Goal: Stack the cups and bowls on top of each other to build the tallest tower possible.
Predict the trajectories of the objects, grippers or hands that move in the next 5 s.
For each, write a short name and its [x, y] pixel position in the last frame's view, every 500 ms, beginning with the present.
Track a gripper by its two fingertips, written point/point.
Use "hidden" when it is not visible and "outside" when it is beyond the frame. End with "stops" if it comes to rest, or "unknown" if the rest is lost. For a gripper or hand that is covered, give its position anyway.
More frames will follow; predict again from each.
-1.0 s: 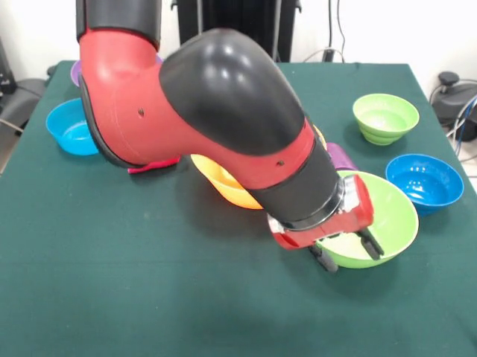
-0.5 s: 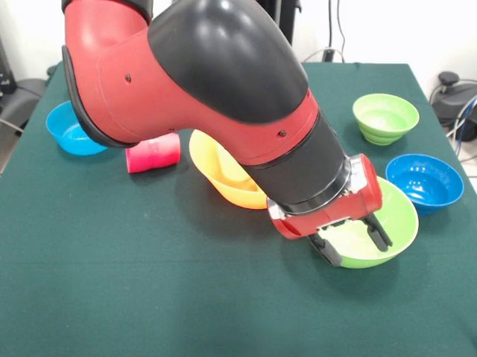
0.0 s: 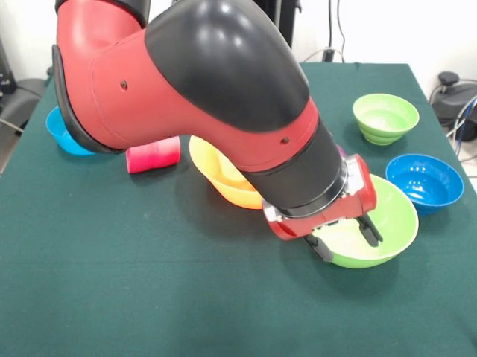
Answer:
large green bowl: [358, 219] [358, 219] [358, 219] [358, 219] [358, 219] [358, 219] [360, 217] [368, 213] stops
robot gripper: [328, 260]/[376, 245] [321, 236]/[367, 220] [306, 230]/[353, 215] [297, 224]/[346, 208] [283, 231]/[330, 217] [275, 254]/[319, 243] [286, 272]/[327, 262] [305, 272]/[346, 261] [319, 262]/[366, 248] [326, 254]/[376, 237] [327, 252]/[377, 235]

